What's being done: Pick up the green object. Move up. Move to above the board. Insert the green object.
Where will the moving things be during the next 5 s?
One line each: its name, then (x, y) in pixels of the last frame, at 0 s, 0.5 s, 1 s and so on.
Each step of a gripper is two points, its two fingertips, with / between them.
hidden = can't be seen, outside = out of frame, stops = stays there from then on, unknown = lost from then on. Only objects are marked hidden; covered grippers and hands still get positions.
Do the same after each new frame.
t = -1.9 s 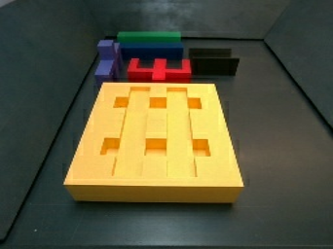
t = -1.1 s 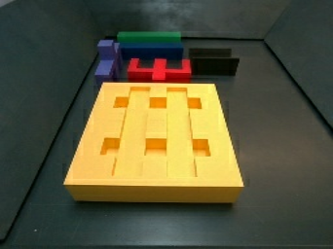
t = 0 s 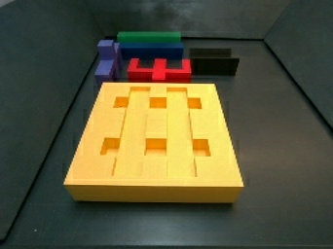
green rectangular bar: (149, 40) (149, 40) (149, 40) (149, 40) (149, 40) (149, 40) (149, 40) (148, 39) (148, 37) (148, 33) (149, 29)
robot gripper: outside outside (162, 7)/(155, 0) (160, 17)/(153, 7) (156, 28)/(152, 18) (152, 39)/(150, 29) (150, 44)/(149, 36) (148, 43)/(148, 37) (147, 41)/(147, 35) (148, 37)/(148, 31) (149, 33)/(149, 27)

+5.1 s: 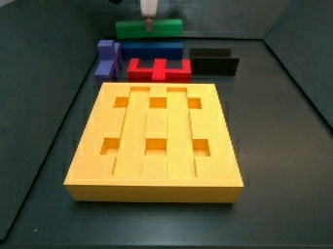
green rectangular bar: (149, 29) hidden hidden hidden hidden hidden hidden hidden (150, 16) (153, 41) (148, 72)
robot gripper: (149, 32)/(149, 26) outside outside outside outside outside outside outside (173, 15)/(131, 12) (174, 40)/(134, 38) (166, 71)/(132, 70)

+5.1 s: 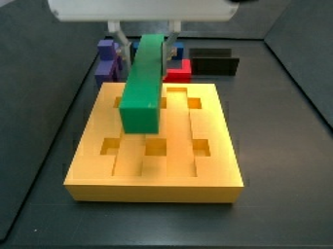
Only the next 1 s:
green rectangular bar: (147, 77) (134, 105) (128, 119)
robot gripper: (164, 77)/(131, 76) (149, 104)/(119, 102) (142, 117)/(115, 115)

